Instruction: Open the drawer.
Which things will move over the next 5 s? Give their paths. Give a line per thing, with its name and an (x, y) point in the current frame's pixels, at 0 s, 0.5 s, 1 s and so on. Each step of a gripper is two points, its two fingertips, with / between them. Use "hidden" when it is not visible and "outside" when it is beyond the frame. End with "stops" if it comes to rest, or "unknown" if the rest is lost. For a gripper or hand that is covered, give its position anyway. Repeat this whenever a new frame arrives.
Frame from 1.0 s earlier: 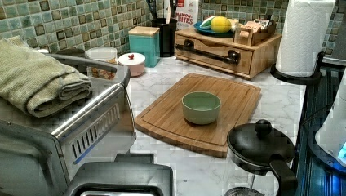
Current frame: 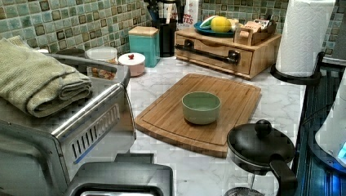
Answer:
black robot gripper: (157, 23)/(180, 22) (168, 31)/(187, 28) (173, 37)/(190, 32) (180, 39)/(196, 32) (185, 42)/(197, 34) (189, 45)/(199, 35) (194, 49)/(202, 38) (196, 52)/(202, 40) (191, 54)/(199, 43) (188, 60)/(197, 48) (185, 66)/(195, 53)

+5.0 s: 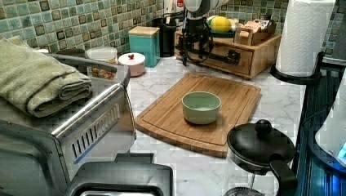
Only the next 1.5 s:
wooden drawer with black handle: (214, 54) (213, 55) (209, 57) (204, 60)
black robot gripper: (185, 66)/(195, 53) (188, 69)/(196, 56) (182, 71)/(191, 58) (170, 75)/(180, 61)

